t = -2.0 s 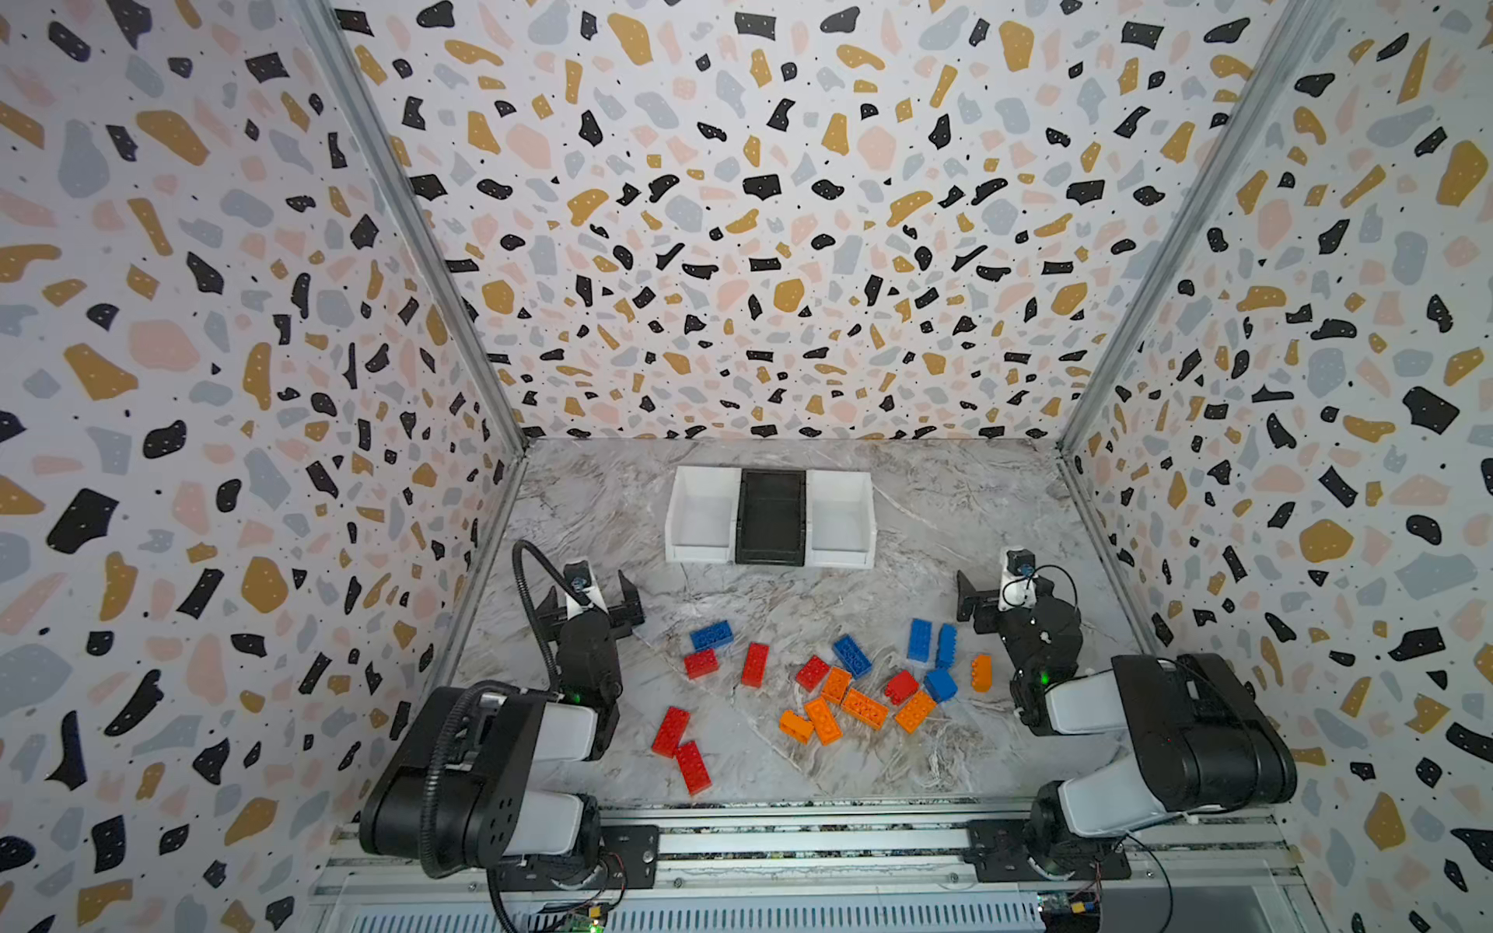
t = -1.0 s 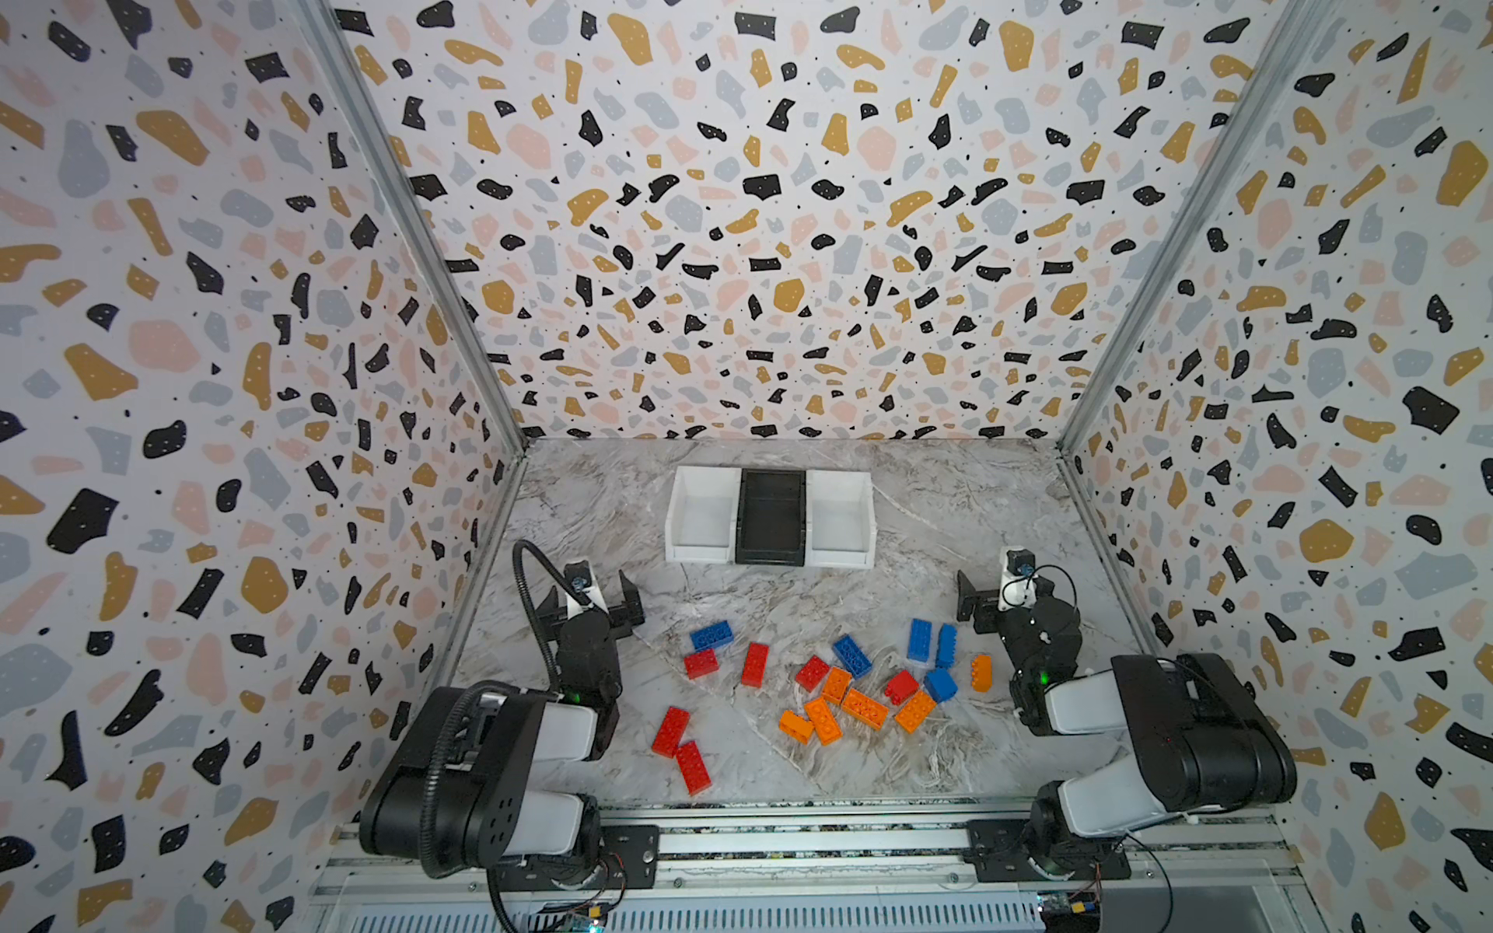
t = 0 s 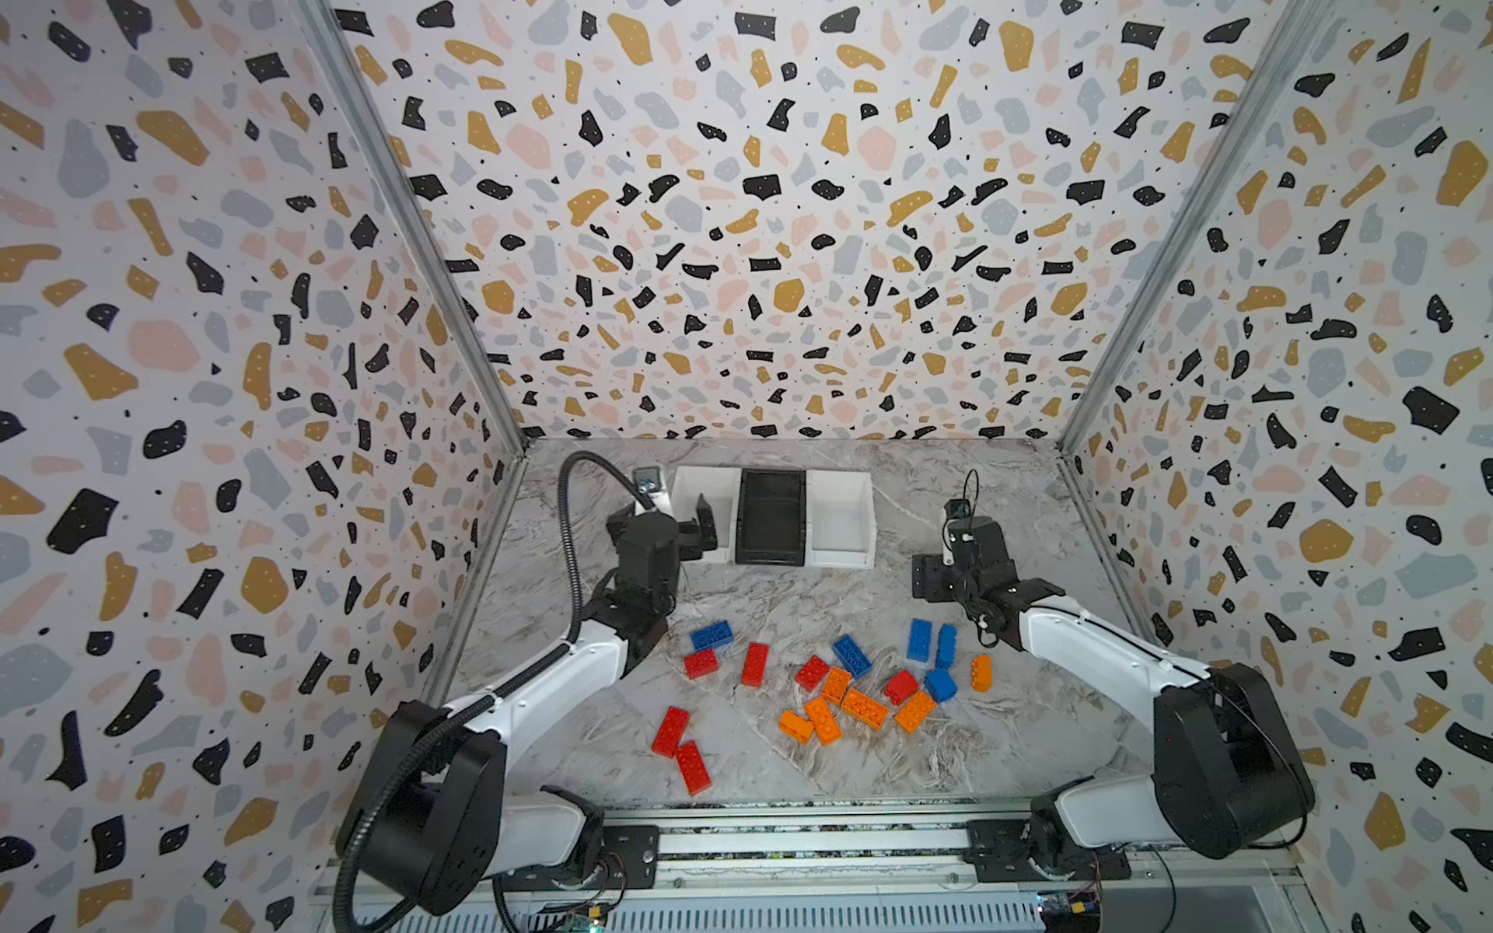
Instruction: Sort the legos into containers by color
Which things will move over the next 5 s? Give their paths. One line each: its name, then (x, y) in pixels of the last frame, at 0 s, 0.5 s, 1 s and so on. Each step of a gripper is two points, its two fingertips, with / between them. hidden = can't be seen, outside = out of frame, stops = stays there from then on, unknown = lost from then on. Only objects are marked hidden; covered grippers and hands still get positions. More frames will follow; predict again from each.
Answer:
long blue lego brick: (945, 644) (945, 644) (945, 644) (939, 628) (906, 557) (849, 518) (831, 522) stops
long blue lego brick: (851, 655) (851, 655) (851, 655) (851, 655) (851, 655) (851, 655) (851, 655) (851, 655) (851, 635) (850, 584) (844, 523)
left gripper: (630, 501)/(702, 494) (676, 520)/(749, 520) (686, 529)/(756, 532) (688, 524)/(761, 526) (688, 520)/(761, 522) (686, 518)/(761, 520) (686, 525)/(761, 527) (688, 585)/(772, 597) (695, 614)/(783, 631) (699, 603)/(785, 618) (736, 580)/(821, 604)
right gripper: (914, 590)/(952, 588) (919, 618)/(956, 616) (931, 639)/(963, 639) (929, 632)/(953, 632) (894, 555)/(918, 555) (840, 506)/(863, 506) (842, 546)/(870, 539) (837, 646)/(870, 634) (839, 635)/(864, 626) (838, 584)/(862, 575) (847, 548)/(873, 542)

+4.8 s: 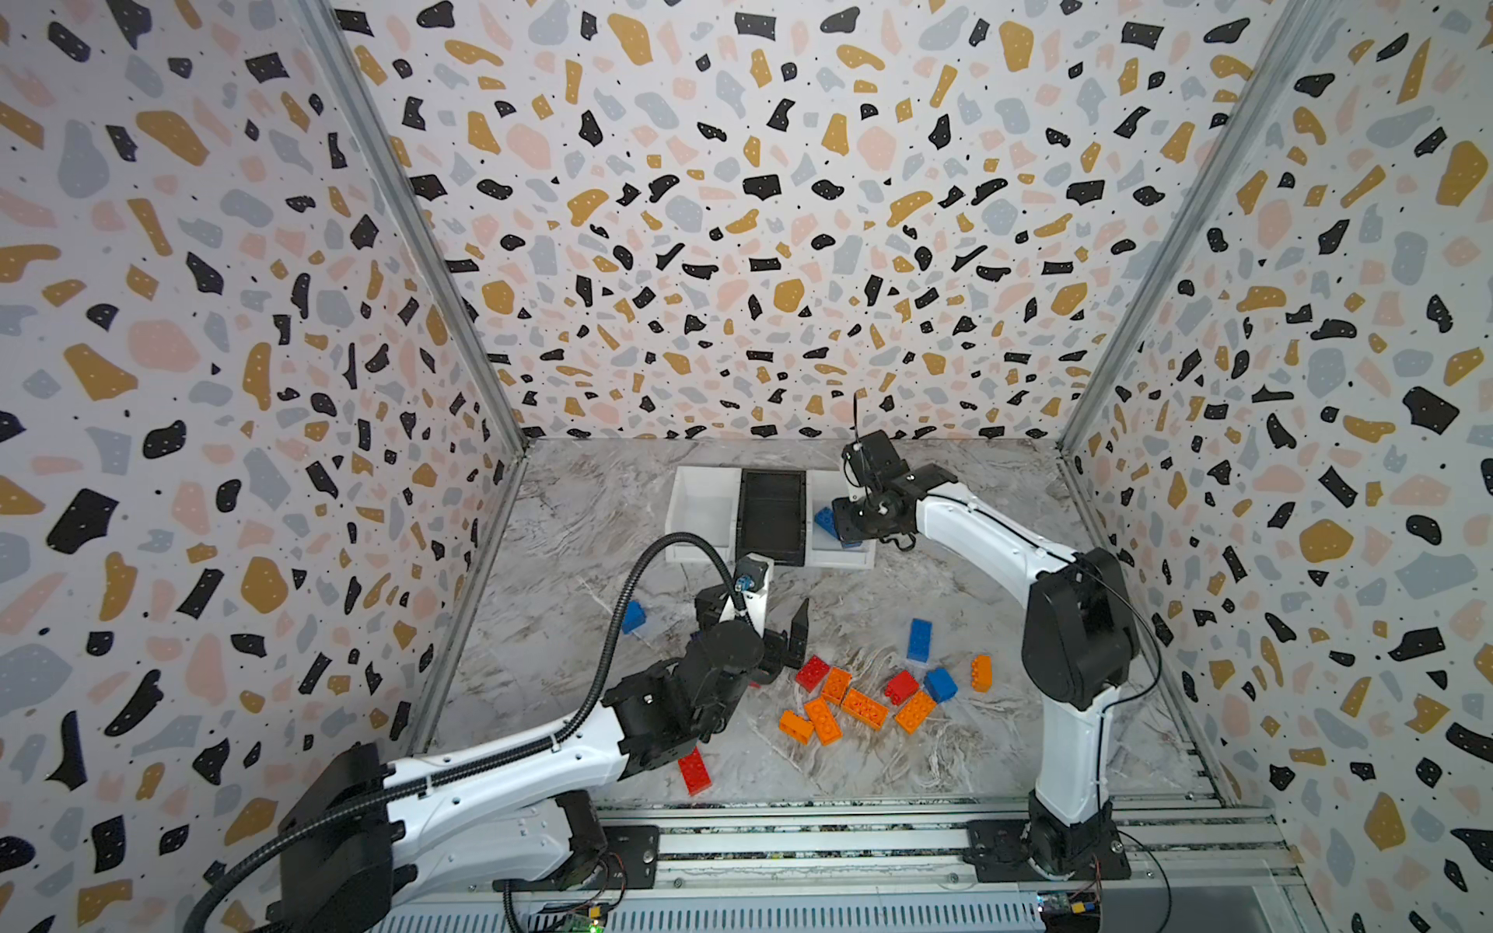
long blue lego brick: (919, 639) (919, 639) (919, 639) hidden hidden hidden (824, 515) stops
left gripper: (721, 581)/(807, 599) (758, 580)/(841, 610) (795, 579)/(875, 621) (797, 587)/(883, 635) (781, 594)/(870, 637) (766, 587)/(853, 625) (751, 570)/(836, 606) (781, 589)/(866, 638) (795, 602)/(883, 653) (790, 605)/(877, 652) (779, 608)/(865, 652)
right gripper: (835, 529)/(858, 522) (866, 575)/(896, 572) (896, 621)/(933, 621) (902, 643)/(931, 644) (885, 600)/(911, 601) (866, 557)/(894, 557) (852, 533)/(883, 533) (893, 624)/(928, 618) (920, 682)/(953, 673) (923, 687)/(953, 678) (910, 643)/(938, 635)

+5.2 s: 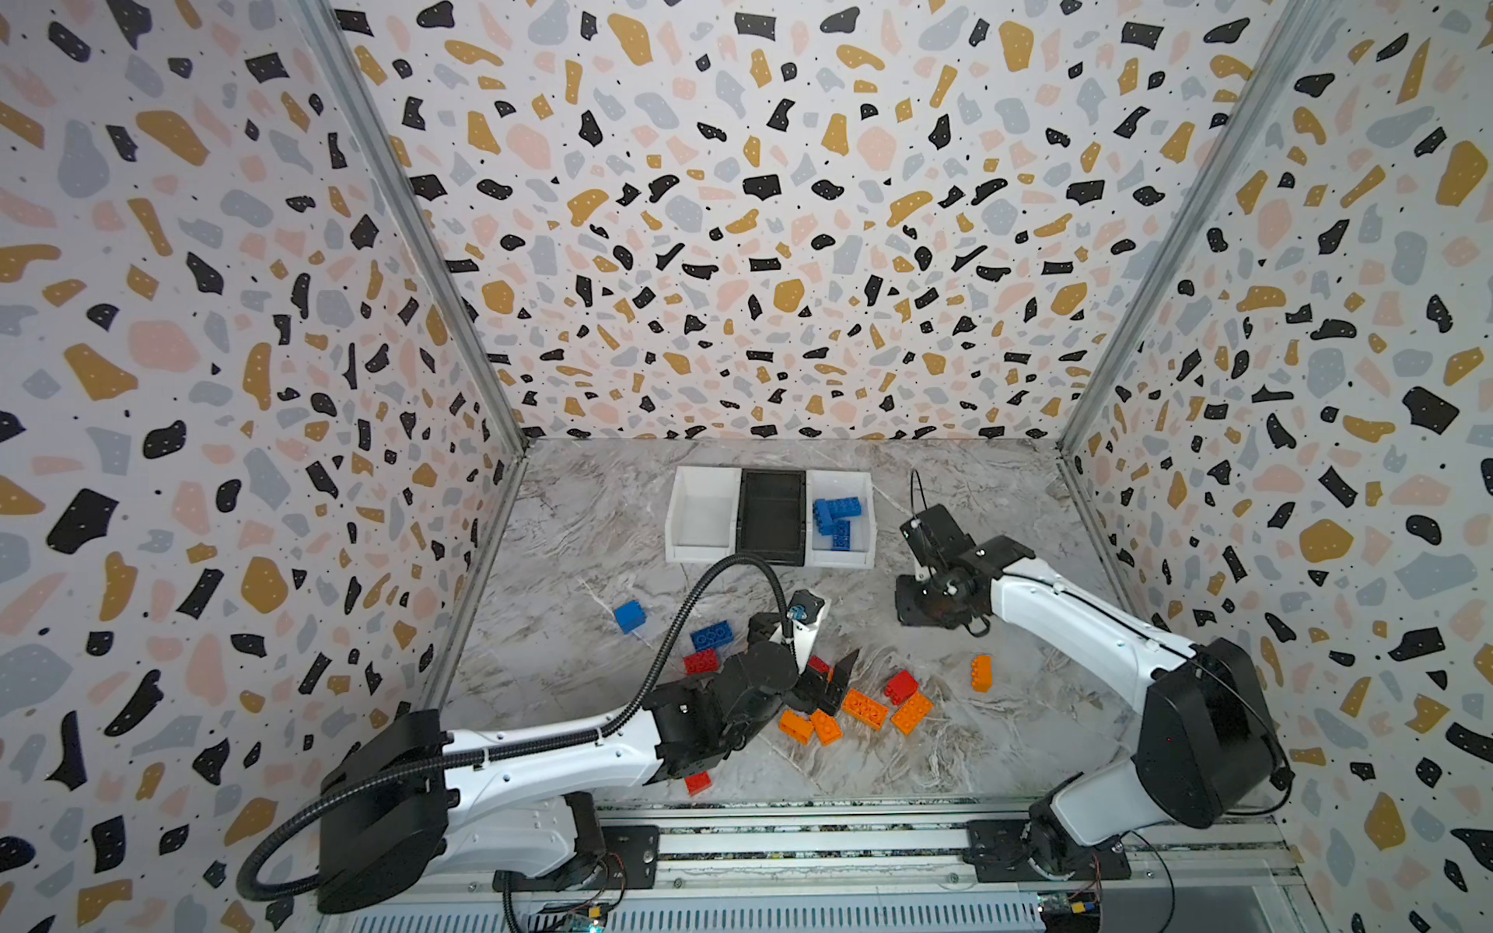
long blue lego brick: (712, 634) hidden hidden hidden hidden hidden hidden hidden (835, 534) stops
left gripper: (772, 609)/(858, 651) (693, 585)/(775, 592) (702, 607)/(754, 618) (707, 625)/(734, 640) (705, 627)/(725, 648) (705, 627)/(721, 648) (716, 611)/(727, 631) (737, 574)/(749, 593) (808, 528)/(822, 547) (830, 512)/(847, 533) (809, 507)/(834, 523)
right gripper: (900, 613)/(928, 606) (831, 515)/(856, 508) (841, 509)/(851, 489) (854, 515)/(852, 480) (863, 537)/(861, 501) (863, 539)/(861, 502) (870, 544)/(868, 509) (882, 557)/(882, 522) (916, 570)/(914, 535) (939, 574)/(936, 538) (929, 554)/(927, 517)

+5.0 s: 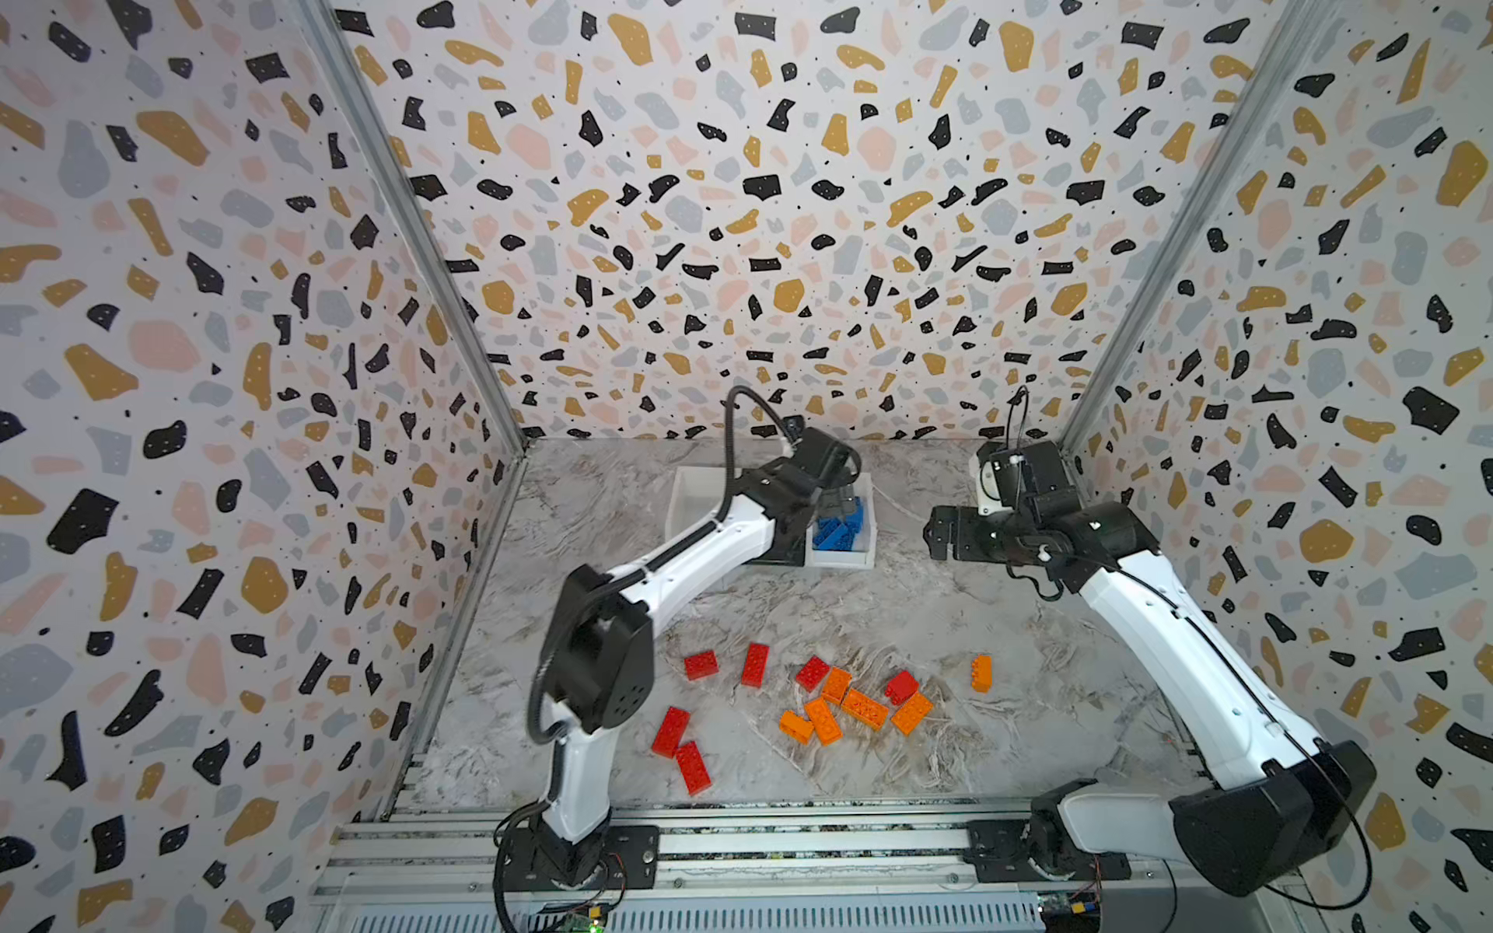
left gripper: (807, 506)/(833, 522) (644, 612)/(686, 619) (620, 618)/(660, 627) (619, 613)/(653, 622) (628, 608)/(657, 613) (642, 588)/(669, 592) (782, 511)/(808, 520) (826, 512)/(850, 521) (823, 504)/(861, 510) (729, 566)/(766, 578) (683, 663)/(721, 675)
right gripper: (928, 553)/(926, 515) (865, 524)/(860, 492) (826, 518)/(823, 485) (824, 516)/(822, 483) (829, 523)/(827, 491) (854, 543)/(851, 508) (905, 558)/(903, 523) (938, 560)/(938, 525) (943, 560)/(943, 525) (911, 567)/(911, 535) (862, 577)/(861, 543)

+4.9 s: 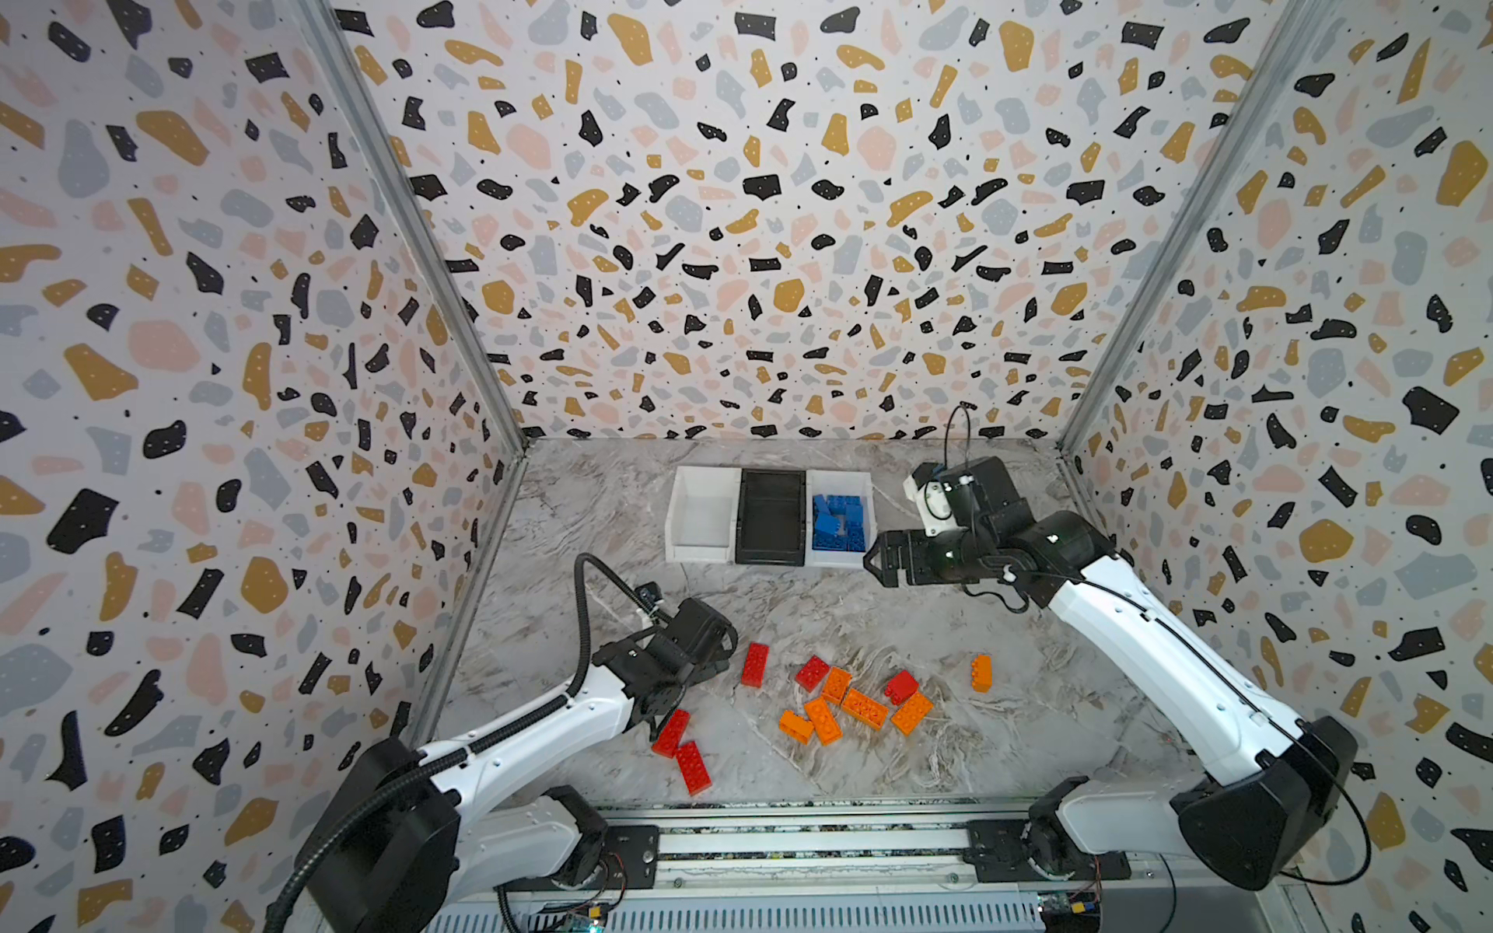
long red lego brick: (754, 665) (754, 665) (754, 665) (754, 665) (754, 665) (754, 665) (754, 665) hidden hidden hidden (756, 532)
left gripper: (683, 662)/(721, 674) (683, 665)/(721, 676) (685, 666)/(718, 675) (728, 583)/(757, 590) (759, 507)/(789, 513) (754, 508)/(791, 513) (719, 619)/(757, 626) (731, 670)/(767, 677) (741, 664)/(767, 671) (754, 572)/(778, 577) (759, 510)/(792, 515)
right gripper: (868, 576)/(868, 543) (837, 578)/(835, 543) (841, 578)/(840, 542) (860, 577)/(860, 541) (892, 579)/(893, 544) (904, 581)/(908, 546) (886, 586)/(886, 551) (882, 602)/(882, 567) (884, 633)/(884, 596) (879, 622)/(879, 586) (884, 604)/(885, 569)

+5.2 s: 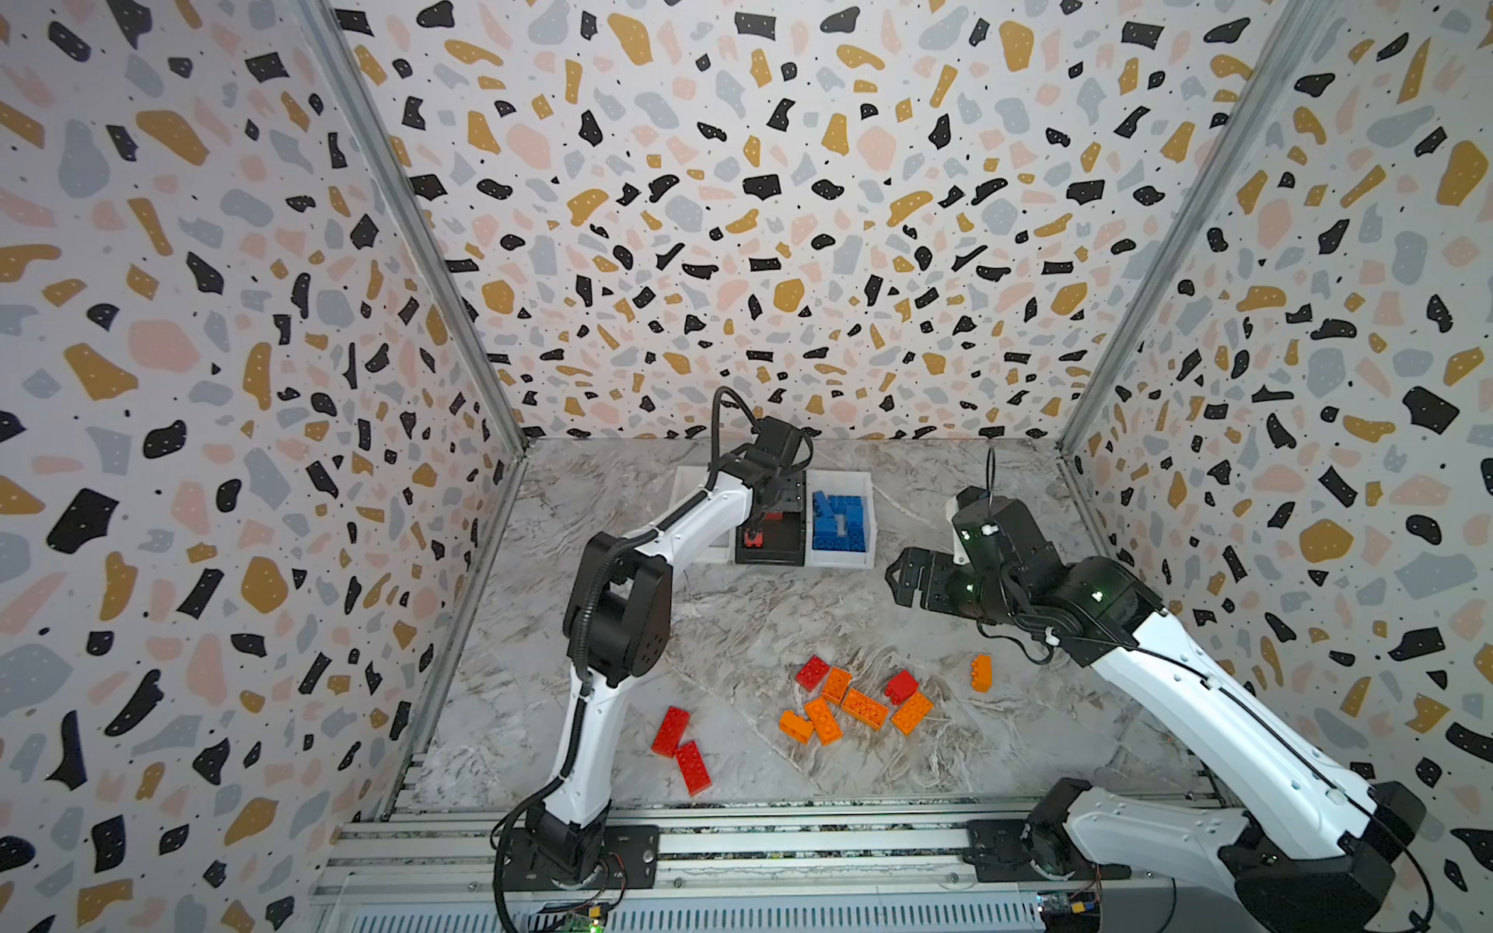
long red lego brick: (669, 730) (669, 730) (669, 730) (669, 730) hidden (695, 715) (751, 596) (780, 533) stops
left gripper: (758, 501)/(798, 506) (686, 595)/(723, 599) (644, 700)/(683, 709) (659, 722)/(697, 734) (666, 726)/(697, 738) (687, 707)/(712, 716) (744, 584)/(768, 592) (754, 555)/(780, 562) (722, 612)/(754, 620) (691, 670)/(729, 679) (672, 702)/(712, 711)
right gripper: (889, 595)/(891, 560) (868, 602)/(868, 569) (849, 611)/(849, 578) (850, 610)/(849, 578) (857, 617)/(857, 584) (865, 619)/(865, 585) (886, 610)/(886, 576) (891, 608)/(891, 574) (882, 611)/(882, 578) (874, 615)/(874, 582) (873, 618)/(873, 585)

